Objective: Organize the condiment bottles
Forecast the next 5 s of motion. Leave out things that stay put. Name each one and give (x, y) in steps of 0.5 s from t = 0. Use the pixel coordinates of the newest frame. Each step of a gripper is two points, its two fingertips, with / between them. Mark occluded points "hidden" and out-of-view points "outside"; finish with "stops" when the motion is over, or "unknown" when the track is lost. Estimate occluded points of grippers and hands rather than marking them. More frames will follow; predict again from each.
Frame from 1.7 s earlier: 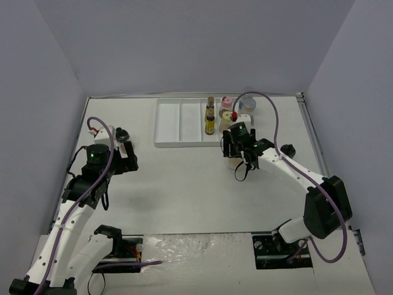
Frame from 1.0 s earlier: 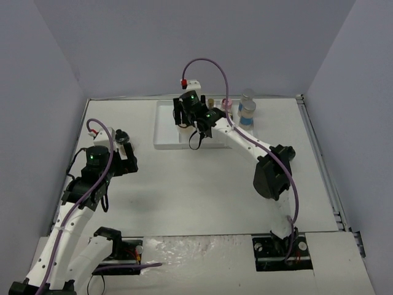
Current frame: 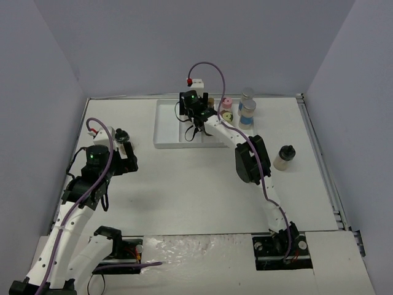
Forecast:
clear glass jar: hidden hidden hidden hidden (106, 159) (106, 159) (106, 159) (106, 159) (106, 164) (125, 170) (161, 144)
robot's left gripper: (114, 161)/(136, 158) (114, 161)/(137, 158) (112, 161)/(135, 158) (97, 168)/(120, 160) (93, 169)/(110, 153) (92, 164)/(105, 147) (93, 161)/(104, 145) (95, 163)/(106, 147) (97, 160)/(104, 149) (106, 169)/(119, 160) (154, 142)/(169, 141)
robot's right gripper: (184, 106)/(196, 106) (181, 104)/(196, 104) (177, 100)/(196, 98) (197, 112)/(218, 108) (209, 148)/(229, 144) (212, 150)/(232, 147) (213, 152)/(232, 148) (212, 151)/(232, 147) (211, 152)/(230, 148) (212, 152)/(231, 148) (219, 149)/(239, 146)

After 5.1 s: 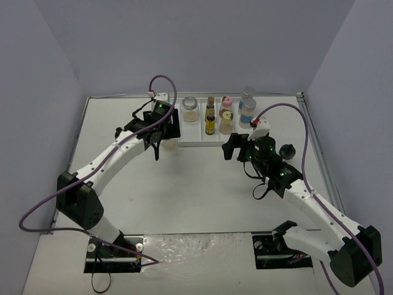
clear glass jar: (169, 138) (185, 129) (190, 128) stops
black-capped brown spice bottle: (125, 142) (125, 142) (125, 142) (125, 142) (125, 142) (125, 142) (125, 142) (125, 142) (125, 142) (127, 130) (154, 109)
robot's left gripper: (161, 133)/(176, 132) (178, 123)/(192, 124) (183, 123)/(196, 123) (183, 118)/(196, 118) (184, 119)/(196, 119) (172, 111)/(193, 111) (104, 134)/(125, 125) (110, 144)/(129, 136) (115, 142)/(132, 135) (122, 130)/(132, 127) (148, 103)/(159, 103)
robot's right gripper: (222, 147)/(242, 146) (227, 150)/(248, 149) (228, 150)/(249, 150) (229, 151)/(249, 151) (229, 151)/(250, 151) (229, 152)/(250, 151) (228, 153)/(249, 152) (228, 156)/(248, 155) stops

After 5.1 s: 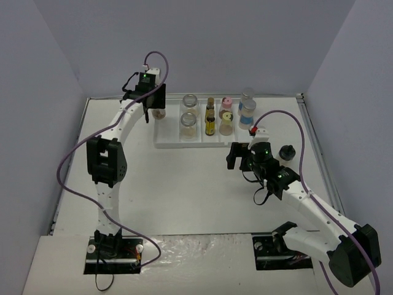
black-capped brown spice bottle: (158, 106) (163, 107) (169, 108) stops
black-capped pale spice bottle: (284, 158) (284, 158) (284, 158) (284, 158) (284, 158) (282, 158) (240, 153) (197, 155) (185, 159) stops
robot's left gripper: (153, 103)/(163, 104) (168, 105)/(177, 106) (163, 104)/(181, 108) (143, 95)/(164, 97) (118, 140)/(142, 140) (114, 147)/(137, 147) (112, 149)/(136, 148) (110, 149)/(134, 148) (116, 149)/(139, 148) (140, 149)/(161, 152) (175, 152)/(194, 161)
robot's right gripper: (227, 158)/(247, 158) (227, 158)/(247, 158) (238, 150)/(260, 152) (276, 140)/(296, 152) (280, 144)/(297, 157) (281, 148)/(291, 156) (230, 146)/(242, 147) (182, 152)/(193, 147) (178, 156)/(188, 150) (187, 139)/(208, 129) (235, 141)/(258, 140)

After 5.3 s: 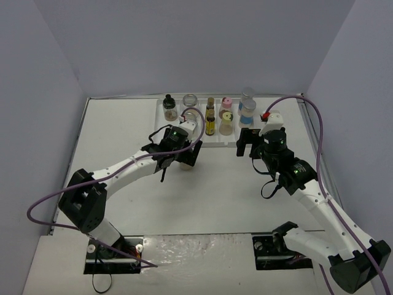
black-capped pale spice bottle: (185, 159) (185, 158) (167, 142) (162, 123) (167, 125) stops
robot's left gripper: (177, 149)/(196, 157) (183, 151)/(194, 155) (156, 130)/(168, 131) (157, 116)/(169, 117) (164, 120)/(175, 121) (166, 120)/(177, 121) (162, 117)/(180, 118) (135, 109)/(158, 110) (95, 150)/(122, 148) (94, 165)/(119, 161) (93, 164)/(118, 159)
robot's right gripper: (237, 143)/(259, 142) (238, 145)/(260, 144) (238, 145)/(260, 144) (241, 145)/(263, 144) (242, 146)/(265, 145) (242, 147)/(265, 147) (243, 148)/(265, 148) (256, 144)/(280, 146) (270, 145)/(296, 149) (275, 148)/(300, 153) (276, 148)/(301, 153)

